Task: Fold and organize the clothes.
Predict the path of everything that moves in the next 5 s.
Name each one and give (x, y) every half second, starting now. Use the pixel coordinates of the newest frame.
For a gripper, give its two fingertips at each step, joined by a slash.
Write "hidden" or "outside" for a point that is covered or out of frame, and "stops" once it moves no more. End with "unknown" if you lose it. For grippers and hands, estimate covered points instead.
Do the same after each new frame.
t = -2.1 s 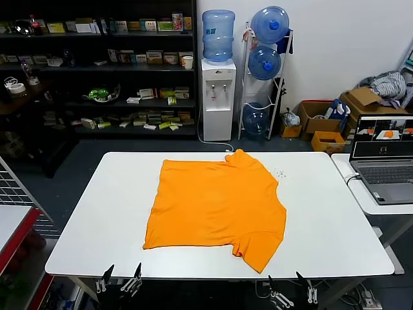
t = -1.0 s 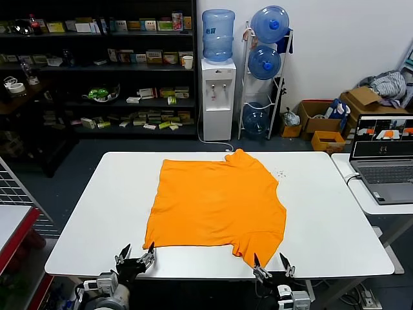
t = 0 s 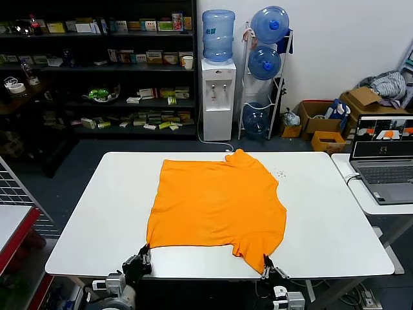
orange T-shirt: (219, 207) (223, 217) (227, 222) (223, 208) (220, 201) stops
robot's left gripper: (146, 243)/(149, 243) (145, 249)/(147, 249) (147, 249)/(149, 249) (147, 217)/(149, 217) (149, 206)/(150, 206) (147, 200)/(153, 200) (136, 215)/(157, 214) (140, 228)/(163, 227) (140, 228)/(163, 227) (146, 227)/(158, 227) (149, 226)/(150, 226)
robot's right gripper: (266, 257)/(264, 257) (275, 265)/(273, 265) (286, 263)/(283, 263) (281, 223)/(279, 223) (270, 205)/(268, 205) (270, 200)/(260, 200) (290, 206)/(267, 208) (296, 225)/(272, 228) (295, 231)/(276, 234) (290, 232)/(284, 232) (293, 231)/(291, 231)

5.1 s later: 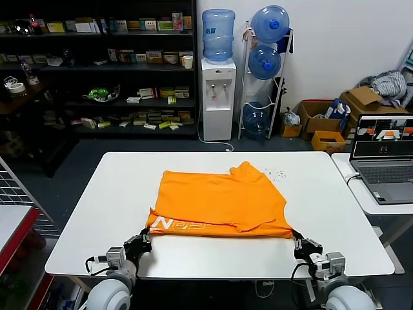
orange T-shirt: (218, 204) (219, 216) (221, 228) (222, 231) (222, 231) (222, 231) (222, 231) (222, 231) (222, 230) (222, 229) (222, 234)
robot's left gripper: (147, 225)/(149, 225) (143, 235)/(145, 235) (143, 253)/(148, 253) (131, 230)/(151, 230) (141, 194)/(162, 192) (146, 191)/(166, 189) (151, 190)/(171, 189) (158, 190)/(169, 189) (164, 189)/(165, 189) (160, 186)/(161, 186) (157, 196)/(159, 196)
robot's right gripper: (295, 231)/(293, 231) (301, 250)/(299, 250) (312, 266)/(305, 267) (325, 231)/(301, 233) (300, 189)/(278, 187) (272, 182)/(253, 180) (263, 184)/(249, 184) (257, 186)/(254, 186) (256, 184)/(254, 184) (263, 181)/(262, 181) (275, 196)/(273, 196)

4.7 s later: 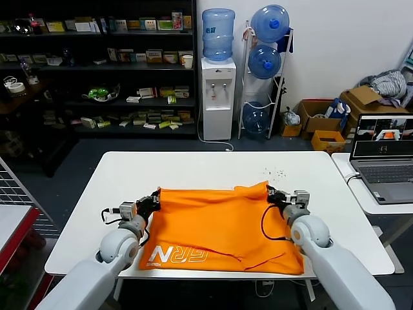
orange T-shirt: (222, 230) (223, 237) (225, 243) (225, 245) (225, 245) (225, 245) (224, 245) (218, 244) (178, 239) (137, 234) (147, 235)
robot's left gripper: (159, 189)/(160, 189) (157, 202)/(158, 203) (159, 219)/(160, 219) (157, 224)/(159, 225) (146, 227)/(159, 228) (141, 236)/(165, 237) (147, 239)/(160, 240) (152, 236)/(154, 236) (115, 224)/(117, 224) (61, 207)/(63, 207) (120, 215)/(122, 215)
robot's right gripper: (269, 187)/(267, 186) (277, 202)/(276, 201) (281, 216)/(279, 216) (283, 228)/(281, 228) (293, 228)/(279, 229) (305, 228)/(280, 229) (306, 229)/(281, 230) (307, 229)/(282, 230) (302, 225)/(277, 225) (296, 222)/(272, 223) (299, 227)/(274, 227)

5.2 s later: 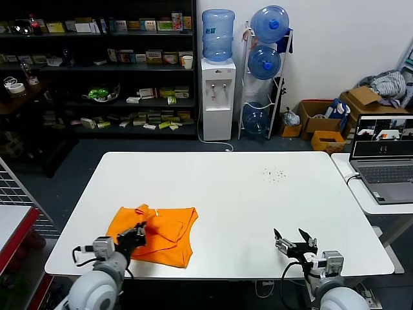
orange T-shirt: (154, 236) (157, 236) (157, 236) (157, 236) (157, 236) (157, 236) (158, 236) (160, 234) (141, 226) (125, 220) (111, 216)
robot's left gripper: (142, 219)/(144, 219) (172, 222)/(175, 222) (165, 218)/(180, 217) (114, 216)/(137, 217) (110, 220)/(132, 221) (114, 226)/(135, 226) (123, 229)/(132, 229) (129, 222)/(131, 222) (125, 207)/(126, 207) (81, 198)/(84, 199) (78, 196)/(80, 196)
robot's right gripper: (300, 230)/(275, 230) (300, 233)/(275, 232) (296, 233)/(272, 233) (294, 232)/(270, 232) (296, 233)/(272, 233) (297, 234)/(272, 233) (297, 234)/(273, 234) (297, 235)/(273, 235) (299, 232)/(274, 231) (306, 223)/(281, 223) (309, 221)/(283, 221)

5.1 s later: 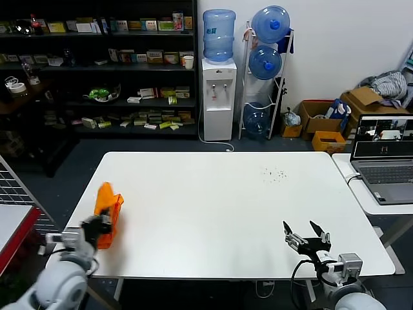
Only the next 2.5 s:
orange T-shirt: (108, 215) (178, 226) (215, 223) (224, 222) (228, 223) (228, 223)
robot's left gripper: (101, 203)/(103, 203) (209, 219)/(211, 219) (246, 217)/(248, 217) (253, 212)/(255, 212) (236, 207)/(250, 206) (145, 212)/(167, 211)
robot's right gripper: (311, 222)/(284, 222) (322, 230)/(294, 228) (322, 233)/(295, 230) (320, 233)/(292, 231) (318, 225)/(292, 224) (329, 216)/(303, 215)

